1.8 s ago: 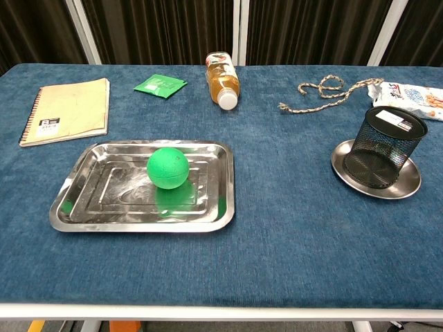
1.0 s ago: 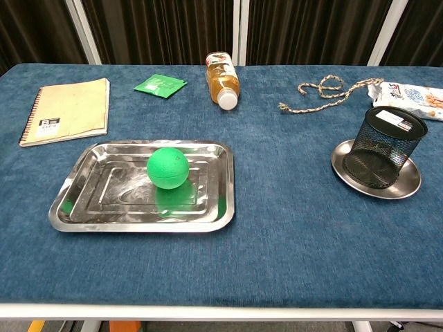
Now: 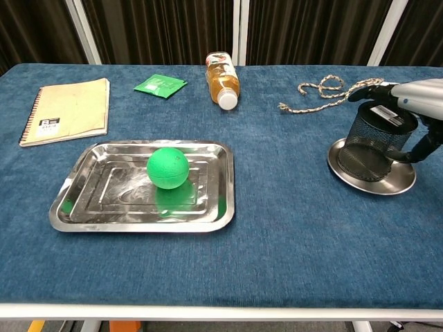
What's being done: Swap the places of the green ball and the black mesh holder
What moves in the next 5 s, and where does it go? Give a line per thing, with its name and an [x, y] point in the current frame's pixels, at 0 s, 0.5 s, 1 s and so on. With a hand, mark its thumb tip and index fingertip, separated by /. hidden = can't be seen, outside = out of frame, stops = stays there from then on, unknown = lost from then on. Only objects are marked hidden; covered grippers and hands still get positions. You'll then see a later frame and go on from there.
black mesh holder: [377, 140] [373, 138] [350, 122] [320, 111] [281, 121] [276, 125] stops
left robot hand: outside outside outside outside outside outside outside outside [135, 180]/[199, 96] [161, 187]/[222, 125] [159, 202]/[213, 156]
right robot hand: [386, 154]/[349, 99] [378, 150]/[343, 98] [356, 135]/[319, 79] [326, 124]/[288, 68] [285, 131]/[248, 82] [284, 134]/[246, 81] [291, 132]/[251, 71] outside outside outside outside

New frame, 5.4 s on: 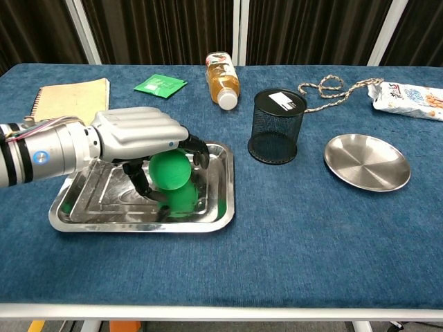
green ball: [170, 169] [173, 166] [213, 160] [273, 164] [280, 181] [277, 190] [288, 204] [297, 201] [299, 195] [295, 193] [289, 190]
left robot hand: [166, 199]/[205, 167] [174, 193]/[199, 173] [213, 192]/[242, 168] [270, 200]/[305, 177] [274, 212]/[308, 192] [270, 220]/[304, 201] [280, 232]/[314, 214] [289, 227]/[321, 212] [282, 226]/[330, 203] [259, 219]/[319, 188] [229, 198]/[291, 159]

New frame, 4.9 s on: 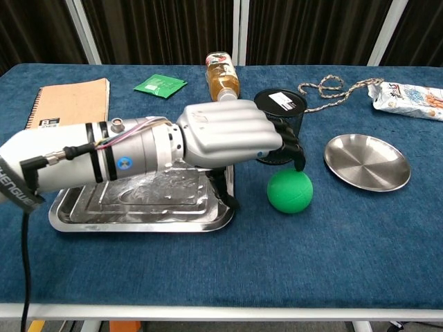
black mesh holder: [277, 126] [277, 126] [277, 126] [277, 126] [277, 126] [273, 130] [243, 85] [162, 95] [145, 139] [147, 155] [147, 156]
left robot hand: [237, 207]/[300, 169] [197, 163]/[257, 117] [233, 117]/[289, 40] [282, 126]/[326, 53] [269, 137]/[311, 77] [267, 137]/[296, 101] [236, 90]/[266, 53] [151, 104]/[180, 61] [135, 151]/[165, 103] [132, 170]/[170, 93] [96, 167]/[130, 79]

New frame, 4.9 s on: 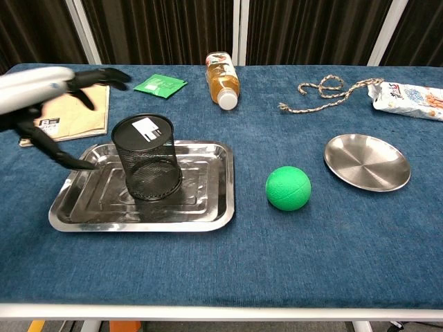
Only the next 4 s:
green ball: [288, 188] [288, 188] [288, 188] [288, 188] [289, 191] [330, 138] [372, 138] [376, 151] [374, 159]
right robot hand: outside [419, 174]/[363, 100] [349, 205]/[293, 139] [306, 214]/[255, 158] [298, 213]/[262, 183] [340, 162]/[303, 128] [377, 159]/[346, 129] [383, 169]/[350, 129] [423, 149]/[390, 79]

